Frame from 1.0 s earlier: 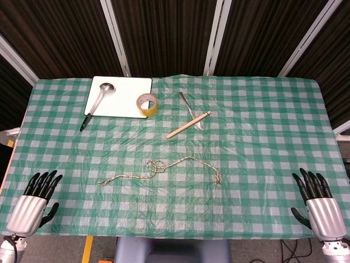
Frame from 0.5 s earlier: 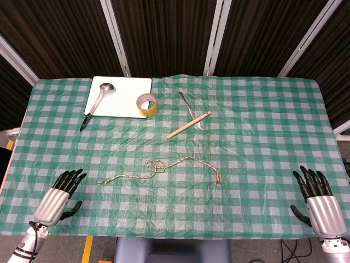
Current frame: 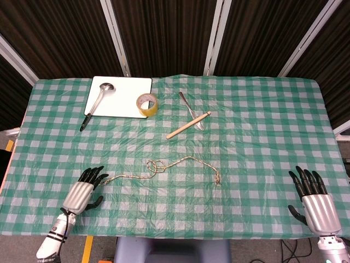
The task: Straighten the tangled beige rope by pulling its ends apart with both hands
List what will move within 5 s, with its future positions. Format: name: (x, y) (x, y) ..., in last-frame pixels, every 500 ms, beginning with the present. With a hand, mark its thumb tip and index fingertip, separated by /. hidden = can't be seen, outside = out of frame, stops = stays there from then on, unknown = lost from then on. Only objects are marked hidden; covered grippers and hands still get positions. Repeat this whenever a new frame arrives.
left robot hand: (102, 197)/(108, 175) (106, 187)/(110, 175) (108, 183)/(111, 176) (107, 182)/(109, 179) (105, 181)/(106, 179) (102, 179)/(102, 177) (99, 178)/(100, 176) (98, 177)/(99, 175) (97, 176)/(98, 174) (97, 176)/(98, 174) (95, 175)/(96, 173)
right robot hand: (290, 206)/(290, 172) (290, 206)/(290, 172) (290, 205)/(290, 171) (289, 205)/(290, 171) (281, 203)/(280, 169) (254, 195)/(249, 169) (226, 186)/(220, 172) (215, 178)/(209, 172) (214, 175)/(211, 172) stops

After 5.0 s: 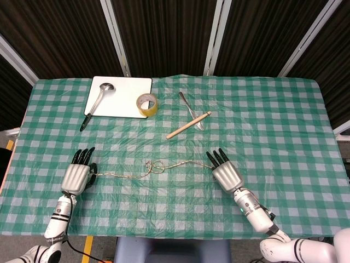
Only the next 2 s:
beige rope: (158, 169) (159, 167) (167, 165) (172, 165) (173, 169)
left robot hand: (95, 175)/(96, 173) (79, 167)/(80, 165) (72, 165)/(73, 163) (74, 168)/(75, 165) (79, 169)/(80, 167)
right robot hand: (215, 175)/(213, 172) (241, 167)/(239, 162) (265, 164)/(263, 159) (273, 166)/(271, 162) (270, 170)/(269, 166)

